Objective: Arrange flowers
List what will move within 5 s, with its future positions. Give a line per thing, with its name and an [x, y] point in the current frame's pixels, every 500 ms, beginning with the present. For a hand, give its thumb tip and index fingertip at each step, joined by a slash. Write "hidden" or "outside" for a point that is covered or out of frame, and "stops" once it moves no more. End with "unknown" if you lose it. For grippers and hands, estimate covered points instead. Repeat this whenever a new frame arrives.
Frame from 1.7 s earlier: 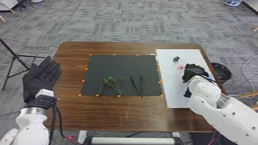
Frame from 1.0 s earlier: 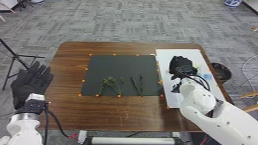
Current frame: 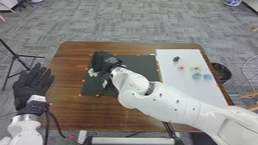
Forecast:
white daisy flower: [93, 72] [90, 77] [87, 82] [91, 84] [96, 85] stops
teal flower: [197, 76] [197, 76] [197, 76] [197, 76] [197, 76] hidden [197, 76] [197, 76] [196, 78] [192, 77] [169, 70]
left black-gloved robot hand: [23, 72]/[39, 64] [25, 69]/[41, 61] [27, 67]/[43, 58] [26, 67]/[43, 59] [25, 67]/[42, 59] [25, 68]/[42, 60] [26, 67]/[42, 59] [27, 68]/[43, 59] [28, 68]/[43, 60] [26, 69]/[43, 61] [27, 70]/[44, 62]
right black-gloved robot hand: [98, 75]/[95, 70] [95, 79]/[92, 75] [92, 83]/[89, 79] [95, 83]/[91, 79] [99, 83]/[94, 79] [152, 62]/[143, 58] [186, 66]/[184, 59] [196, 76]/[194, 72] [197, 83]/[195, 79] [195, 82]/[193, 78] [173, 75]/[170, 70]

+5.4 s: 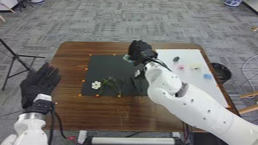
teal flower: [128, 58] [100, 68] [102, 69] [105, 69] [107, 69] hidden [106, 75] stops
left black-gloved robot hand: [31, 71]/[47, 63] [36, 64]/[52, 58] [35, 63]/[50, 56] [34, 62]/[49, 55] [32, 62]/[47, 53] [30, 63]/[45, 54] [26, 67]/[42, 59] [23, 69]/[39, 61] [23, 69]/[40, 60] [24, 68]/[41, 60] [25, 69]/[42, 61]
right black-gloved robot hand: [135, 64]/[130, 58] [106, 72]/[102, 67] [107, 72]/[103, 67] [109, 72]/[105, 67] [109, 73]/[106, 68] [110, 72]/[107, 66] [131, 61]/[132, 53] [196, 67]/[193, 62] [205, 79]/[203, 75] [206, 84]/[207, 79] [204, 83]/[205, 77]

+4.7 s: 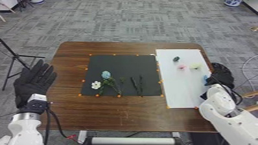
light blue flower: [206, 78] [200, 75] [179, 61] [133, 61] [116, 69] [109, 75] [110, 78] [111, 81] stops
left black-gloved robot hand: [25, 68]/[42, 60] [25, 69]/[42, 61] [25, 70]/[41, 62] [26, 70]/[42, 62] [29, 68]/[45, 60] [31, 67]/[47, 59] [31, 67]/[47, 59] [31, 67]/[47, 59] [30, 68]/[46, 59] [28, 69]/[44, 61] [27, 69]/[44, 61]
right black-gloved robot hand: [206, 85]/[208, 79] [202, 82]/[204, 76] [186, 72]/[185, 63] [141, 69]/[138, 62] [123, 74]/[120, 69] [116, 78]/[113, 73] [116, 81]/[113, 76] [117, 83]/[113, 78] [135, 69]/[131, 62] [165, 66]/[162, 60] [183, 69]/[181, 64]

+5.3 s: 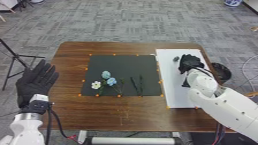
pink flower: hidden hidden [168, 64] [130, 65] [124, 74] [119, 80] stops
left black-gloved robot hand: [27, 68]/[44, 60] [27, 69]/[43, 60] [27, 69]/[44, 60] [31, 68]/[47, 60] [27, 57]/[45, 48] [25, 50]/[44, 40] [31, 55]/[49, 47] [36, 59]/[52, 52] [36, 59]/[53, 52] [39, 58]/[55, 50] [40, 51]/[55, 44]
right black-gloved robot hand: [181, 73]/[180, 68] [181, 77]/[181, 71] [170, 67]/[166, 62] [133, 69]/[129, 63] [127, 77]/[123, 71] [122, 83]/[119, 78] [123, 83]/[119, 77] [123, 83]/[119, 76] [127, 79]/[123, 72] [148, 62]/[147, 54] [191, 66]/[185, 60]

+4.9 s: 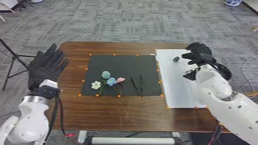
cream carnation flower: [196, 66] hidden [195, 67] [193, 67] [189, 67] [167, 67] [140, 66] [131, 70] [134, 72] [135, 74] [135, 74]
left black-gloved robot hand: [40, 52]/[55, 44] [40, 52]/[54, 45] [38, 54]/[51, 47] [37, 54]/[52, 48] [37, 55]/[53, 48] [38, 55]/[54, 48] [38, 55]/[55, 49] [39, 56]/[55, 49] [34, 55]/[50, 48] stops
right black-gloved robot hand: [189, 63]/[183, 56] [196, 72]/[192, 67] [197, 75]/[196, 69] [196, 76]/[195, 70] [192, 75]/[191, 69] [171, 73]/[169, 66] [146, 70]/[143, 63] [137, 72]/[133, 65] [139, 75]/[135, 68] [139, 77]/[135, 68] [151, 74]/[147, 67]

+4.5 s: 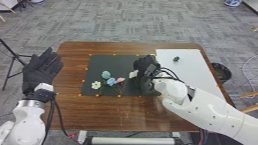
dark green flower: [176, 59] hidden hidden hidden hidden hidden hidden [151, 80] stops
left black-gloved robot hand: [34, 55]/[50, 48] [35, 55]/[50, 48] [36, 55]/[50, 48] [36, 56]/[51, 48] [36, 56]/[52, 49] [35, 56]/[50, 50] [36, 57]/[52, 50] [38, 57]/[53, 50] [35, 56]/[52, 50] [27, 58]/[45, 51] [17, 54]/[35, 46]
right black-gloved robot hand: [139, 77]/[135, 68] [151, 74]/[147, 67] [162, 70]/[159, 65] [172, 68]/[169, 64] [173, 70]/[171, 65] [162, 72]/[159, 66] [152, 78]/[148, 70] [151, 80]/[147, 69] [164, 74]/[154, 61] [181, 46]/[178, 35] [181, 46]/[190, 28]

